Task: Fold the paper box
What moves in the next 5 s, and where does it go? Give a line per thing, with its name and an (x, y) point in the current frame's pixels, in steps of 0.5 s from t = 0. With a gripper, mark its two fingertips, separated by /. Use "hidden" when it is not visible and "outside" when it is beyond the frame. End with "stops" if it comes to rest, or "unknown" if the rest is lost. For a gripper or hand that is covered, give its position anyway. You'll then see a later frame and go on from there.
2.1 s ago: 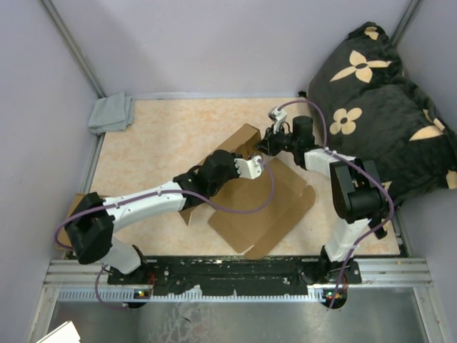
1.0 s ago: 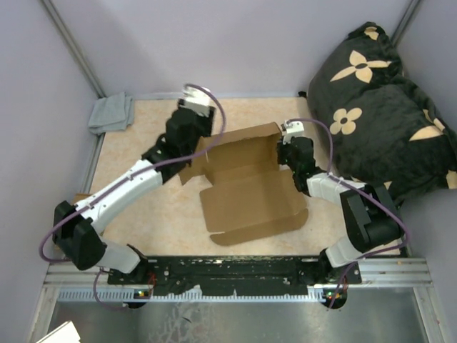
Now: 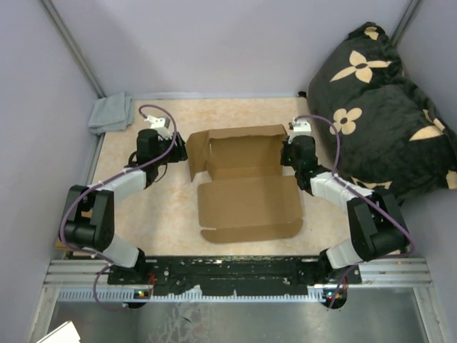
brown cardboard box with open lid: (246, 183) (248, 184) (246, 185) (244, 185) (239, 186) (240, 188) (240, 188) (239, 189) (236, 187) (234, 184) (231, 181)
robot's left gripper: (183, 149)/(192, 148) (189, 153)/(198, 154) (202, 153)/(211, 155) (201, 149)/(209, 150) (202, 144)/(202, 144) (201, 157)/(204, 157) (202, 158)/(202, 158) (201, 157)/(201, 157) (199, 154)/(199, 154) (195, 155)/(206, 157) (189, 141)/(201, 143)
robot's right gripper: (283, 150)/(283, 150) (280, 149)/(281, 149) (277, 150)/(278, 150) (277, 151)/(277, 151) (276, 153)/(277, 153) (273, 152)/(273, 152) (266, 153)/(271, 153) (274, 154)/(274, 154) (270, 155)/(276, 156) (276, 155)/(276, 155) (261, 160)/(269, 161)

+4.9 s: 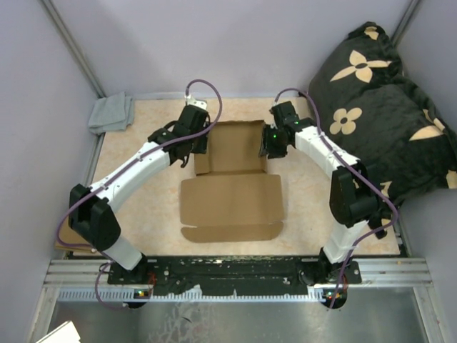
brown cardboard box with open lid: (231, 182) (231, 177) (231, 177) (231, 177) (230, 179) (226, 186) stops
robot's left gripper: (191, 144)/(202, 145) (179, 149)/(190, 149) (194, 139)/(203, 138) (192, 146)/(201, 146) (195, 152)/(197, 152) (193, 155)/(194, 155) (181, 148)/(194, 150) (168, 149)/(183, 149) (167, 154)/(182, 153) (168, 149)/(183, 149) (161, 156)/(176, 155)
robot's right gripper: (261, 156)/(268, 157) (266, 153)/(276, 155) (262, 129)/(272, 131) (260, 138)/(269, 139) (262, 148)/(268, 148) (261, 161)/(265, 161) (259, 151)/(267, 151) (252, 127)/(261, 123) (266, 140)/(280, 136) (243, 110)/(255, 100) (219, 134)/(224, 124)

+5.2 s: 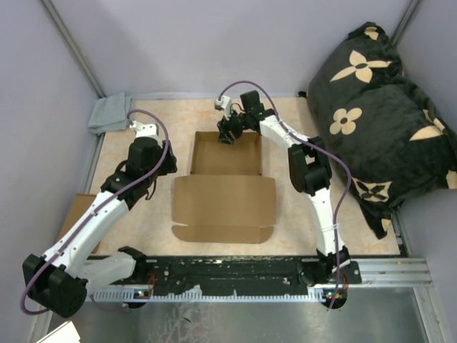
brown cardboard box with open lid: (224, 189) (224, 189) (220, 188) (209, 177) (194, 176) (170, 210) (170, 210) (170, 210) (190, 187) (211, 168) (211, 177)
robot's left gripper: (160, 160)/(174, 158) (156, 166)/(171, 164) (154, 170)/(169, 167) (166, 167)/(180, 165) (180, 152)/(193, 151) (174, 154)/(187, 152) (155, 153)/(168, 149) (150, 161)/(163, 157) (158, 162)/(170, 158) (174, 132)/(186, 127) (155, 153)/(168, 147)
robot's right gripper: (218, 142)/(223, 132) (218, 144)/(224, 135) (223, 139)/(227, 134) (248, 140)/(249, 139) (227, 189)/(235, 187) (245, 164)/(245, 164) (208, 165)/(219, 156) (197, 181)/(203, 168) (217, 167)/(217, 167) (250, 183)/(253, 182) (231, 150)/(250, 152)

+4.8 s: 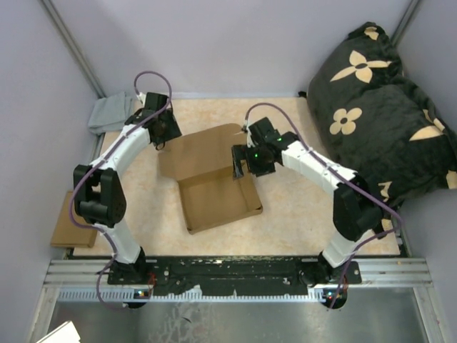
brown cardboard box with open lid: (211, 177) (211, 177) (211, 177) (212, 177) (216, 176) (218, 177) (217, 172) (220, 167) (224, 163) (230, 156) (231, 155)
robot's left gripper: (163, 141)/(177, 135) (152, 167)/(165, 161) (155, 168)/(166, 162) (160, 163)/(170, 159) (171, 150)/(171, 150) (181, 146)/(181, 146) (180, 139)/(180, 139) (182, 135)/(182, 135) (185, 135)/(185, 135) (191, 133)/(191, 133) (191, 132)/(191, 132)
robot's right gripper: (235, 178)/(257, 175) (244, 116)/(248, 119) (242, 138)/(257, 142) (245, 144)/(259, 147) (259, 155)/(275, 156) (252, 166)/(269, 166) (248, 191)/(263, 189) (251, 197)/(260, 195) (261, 188)/(262, 188) (262, 183)/(267, 181) (257, 158)/(273, 156)

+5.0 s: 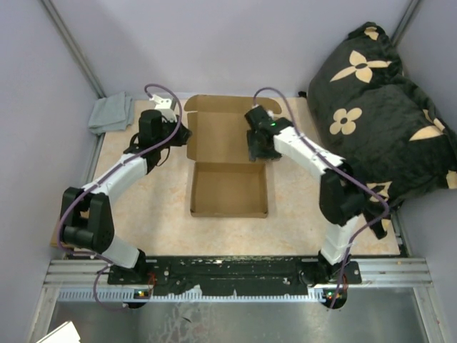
brown cardboard box with open lid: (231, 154) (230, 158) (228, 156) (224, 154) (225, 152) (226, 156) (229, 159) (233, 155) (233, 139) (228, 134) (226, 137)
robot's left gripper: (191, 132)/(191, 132) (189, 137)/(189, 137) (187, 134)/(187, 134) (185, 133)/(185, 133) (183, 133)/(183, 133) (178, 132)/(185, 133) (168, 108)/(180, 110) (177, 108)/(187, 111) (174, 120)/(185, 124) (180, 121)/(192, 124) (177, 107)/(190, 111)
robot's right gripper: (257, 159)/(272, 157) (272, 135)/(288, 134) (268, 132)/(281, 129) (261, 128)/(267, 127) (257, 122)/(263, 121) (260, 124)/(260, 124) (264, 125)/(264, 125) (275, 123)/(275, 123) (281, 120)/(281, 120) (273, 117)/(273, 117) (269, 122)/(269, 122)

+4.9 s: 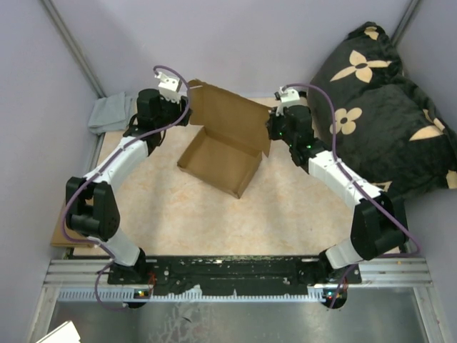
brown cardboard box with open lid: (226, 137) (224, 137) (223, 137) (226, 137) (222, 149) (220, 157) (221, 153) (215, 139) (214, 144) (218, 130) (216, 141)
robot's left gripper: (178, 107)/(190, 111) (179, 102)/(190, 106) (185, 100)/(195, 104) (182, 109)/(192, 113) (184, 109)/(193, 113) (188, 112)/(194, 115) (191, 113)/(191, 113) (187, 102)/(187, 102) (185, 108)/(185, 108) (185, 100)/(185, 100) (182, 114)/(184, 114)
robot's right gripper: (268, 122)/(269, 122) (268, 124)/(268, 124) (263, 126)/(263, 126) (270, 126)/(270, 126) (260, 137)/(260, 137) (260, 141)/(260, 141) (260, 126)/(261, 126) (257, 115)/(258, 115) (257, 118)/(257, 118) (257, 100)/(257, 100) (252, 110)/(252, 110)

